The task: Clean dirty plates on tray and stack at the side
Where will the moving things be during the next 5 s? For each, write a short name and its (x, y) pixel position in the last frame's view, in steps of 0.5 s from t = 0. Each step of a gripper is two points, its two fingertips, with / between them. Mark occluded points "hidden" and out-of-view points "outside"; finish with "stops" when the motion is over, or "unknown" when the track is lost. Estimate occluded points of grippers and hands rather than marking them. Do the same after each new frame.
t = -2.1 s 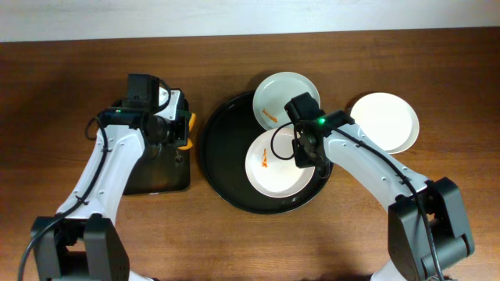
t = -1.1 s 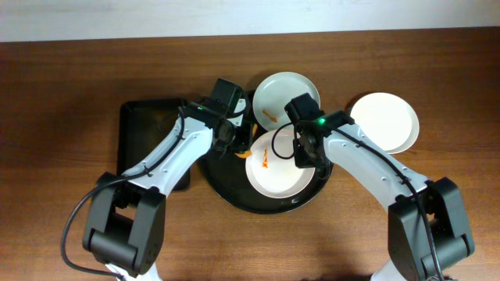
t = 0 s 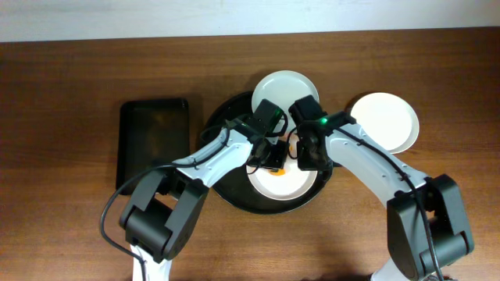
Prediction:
green and yellow sponge: (280, 158) (278, 159) (274, 155) (268, 145) (266, 147) (267, 157) (264, 134) (282, 166) (280, 160) (264, 126) (192, 126)
robot's left gripper: (281, 163)/(281, 163) (280, 163)/(280, 163) (280, 163)/(280, 163) (267, 151)/(267, 151) (269, 157)/(269, 157) (268, 164)/(268, 164) (260, 128)/(260, 128) (280, 166)/(280, 166) (276, 154)/(276, 154) (261, 118)/(261, 118) (194, 133)/(194, 133)
robot's right gripper: (317, 163)/(318, 163) (312, 161)/(316, 161) (313, 167)/(313, 167) (313, 167)/(313, 167) (314, 167)/(314, 167) (315, 167)/(315, 167) (315, 167)/(315, 167) (315, 167)/(315, 167) (315, 168)/(315, 168) (317, 168)/(317, 168) (312, 148)/(312, 148)

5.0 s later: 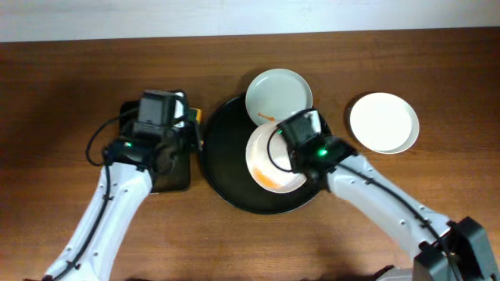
green and yellow sponge: (192, 126) (194, 143) (199, 146) (217, 138) (235, 136) (238, 136) (237, 135) (236, 134) (237, 136) (239, 138) (245, 141)
pinkish white plate: (279, 157) (291, 143) (301, 133) (347, 120) (378, 117) (387, 120) (393, 124) (398, 128) stops
pale green plate: (279, 101) (279, 101) (279, 101) (279, 101) (279, 101) (278, 106) (277, 113) (277, 119) (292, 138) (307, 156) (311, 159)
robot's left gripper: (194, 133)/(194, 133) (197, 152)/(197, 152) (200, 151)/(200, 151) (212, 141)/(212, 141) (238, 142)/(238, 142) (238, 140)/(238, 140) (236, 138)/(236, 138) (236, 138)/(236, 138) (238, 142)/(238, 142) (238, 142)/(238, 142) (242, 144)/(242, 144)
robot's right gripper: (312, 148)/(312, 148) (308, 116)/(308, 116) (305, 114)/(305, 114) (379, 114)/(379, 114) (412, 130)/(412, 130) (413, 118)/(428, 127) (305, 88)/(332, 77) (302, 103)/(302, 103) (341, 141)/(341, 141) (338, 175)/(339, 176) (334, 160)/(361, 165)

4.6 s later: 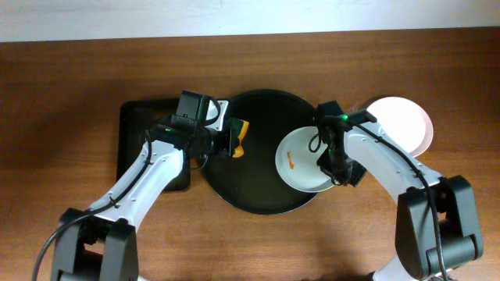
green and yellow sponge: (239, 138) (246, 141) (252, 140) (280, 150) (295, 163) (302, 166) (301, 166) (290, 159) (266, 129) (241, 100) (202, 95)
pale green plate: (310, 159) (312, 159) (311, 159) (311, 160) (309, 162) (309, 161) (309, 161) (309, 158) (309, 146) (310, 133) (305, 115)
robot's left gripper: (238, 142)/(238, 142) (244, 145)/(244, 145) (245, 140)/(245, 140) (285, 157)/(285, 157) (296, 169)/(296, 169) (303, 173)/(303, 173) (297, 170)/(297, 170) (293, 158)/(293, 158) (288, 143)/(288, 143) (277, 109)/(277, 109) (199, 111)/(199, 111)
robot's right gripper: (340, 178)/(344, 180) (340, 156)/(363, 161) (338, 164)/(350, 166) (340, 164)/(341, 164) (340, 164)/(340, 164) (340, 162)/(340, 162) (340, 163)/(340, 163) (340, 163)/(340, 163) (340, 163)/(340, 163) (339, 163)/(339, 163) (331, 112)/(331, 112)

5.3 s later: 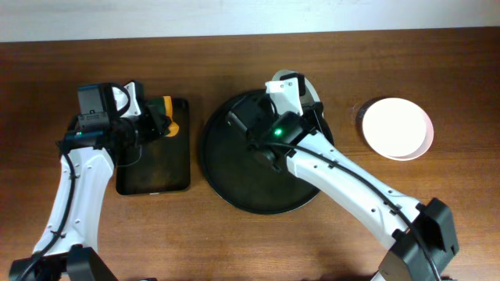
green and yellow sponge: (166, 116) (145, 125) (144, 148) (144, 162) (145, 162) (145, 163) (145, 163) (145, 163) (143, 160) stops
pale green plate: (296, 100) (326, 101) (370, 118) (397, 128) stops
robot's left gripper: (169, 121)/(169, 121) (148, 130)/(148, 130) (145, 140)/(145, 140) (131, 148)/(160, 131) (131, 148)/(160, 131) (130, 148)/(160, 131) (130, 149)/(160, 131) (130, 149)/(160, 131) (121, 202)/(156, 187) (127, 181)/(165, 176) (129, 179)/(171, 179)
robot's right gripper: (320, 106)/(321, 106) (371, 99)/(371, 99) (432, 127)/(442, 135) (310, 111)/(339, 114) (295, 101)/(331, 91) (395, 164)/(455, 158) (349, 172)/(389, 170) stops

